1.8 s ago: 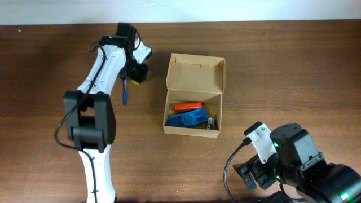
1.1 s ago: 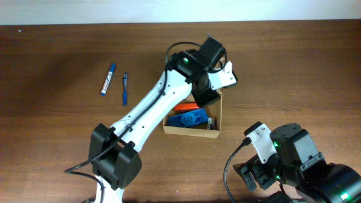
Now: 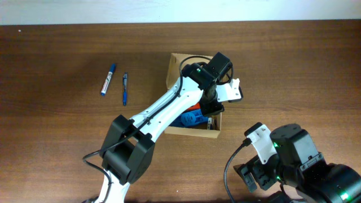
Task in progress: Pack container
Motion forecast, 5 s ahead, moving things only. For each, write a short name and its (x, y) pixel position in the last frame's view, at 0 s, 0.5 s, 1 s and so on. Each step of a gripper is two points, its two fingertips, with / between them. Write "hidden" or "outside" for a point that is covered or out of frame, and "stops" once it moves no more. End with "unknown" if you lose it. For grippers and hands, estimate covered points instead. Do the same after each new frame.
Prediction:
blue ballpoint pen: (125, 89) (125, 89) (125, 89) (125, 89) (125, 89) (125, 89) (126, 90) (146, 83) (186, 87) hidden hidden
robot's left gripper: (214, 100)/(218, 112) (211, 99)/(214, 111) (211, 99)/(215, 115) (206, 90)/(212, 110) (129, 62)/(147, 71) (121, 81)/(136, 84) (125, 86)/(129, 87) (139, 74)/(139, 74) (191, 87)/(191, 88) (197, 115)/(196, 115) (194, 121)/(194, 121)

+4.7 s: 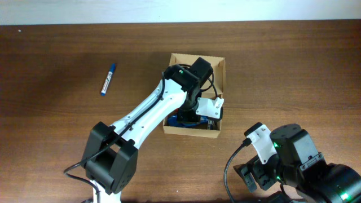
white marker with blue cap: (108, 80) hidden hidden (108, 80) (108, 80) (118, 78) (149, 76) hidden hidden (193, 126) (193, 126)
robot's left gripper: (195, 118)/(195, 118) (194, 118)/(194, 125) (170, 90)/(172, 101) (109, 74)/(119, 79) (103, 75)/(113, 78) (115, 77)/(117, 77) (171, 76)/(172, 78) (196, 110)/(196, 112) (197, 112)/(197, 124) (194, 91)/(194, 91) (166, 73)/(166, 73)

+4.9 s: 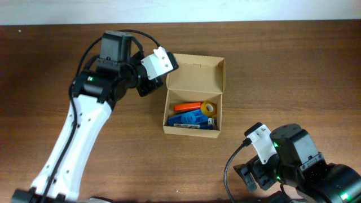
cardboard box with hinged lid: (195, 96) (195, 96) (195, 96) (193, 100) (191, 107) (190, 114) stops
robot's left gripper: (165, 69)/(165, 69) (161, 59)/(161, 59) (153, 63)/(153, 63) (171, 66)/(171, 66) (172, 56)/(172, 56) (172, 80)/(172, 80) (179, 114)/(179, 114) (176, 125)/(176, 125) (151, 136)/(151, 136) (138, 160)/(160, 179) (138, 160)/(161, 179)
robot's right gripper: (236, 169)/(262, 149) (227, 113)/(256, 103) (247, 82)/(247, 82) (219, 77)/(219, 77) (212, 70)/(212, 70) (213, 96)/(213, 96) (211, 119)/(211, 119) (213, 123)/(213, 123) (246, 162)/(246, 162) outside/(260, 201) outside/(260, 201)

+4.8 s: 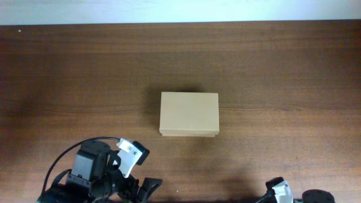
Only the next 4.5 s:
robot's left gripper: (138, 160)/(161, 179) (138, 160)/(161, 179) (124, 159)/(150, 178) (121, 129)/(148, 144) (123, 134)/(149, 148) stops
robot's right gripper: outside/(260, 202) (240, 183)/(266, 169) (240, 184)/(265, 171) (240, 184)/(265, 172) (240, 184)/(265, 172) (240, 184)/(265, 172) (230, 157)/(255, 137) (221, 159)/(243, 141) (221, 159)/(243, 141) unknown

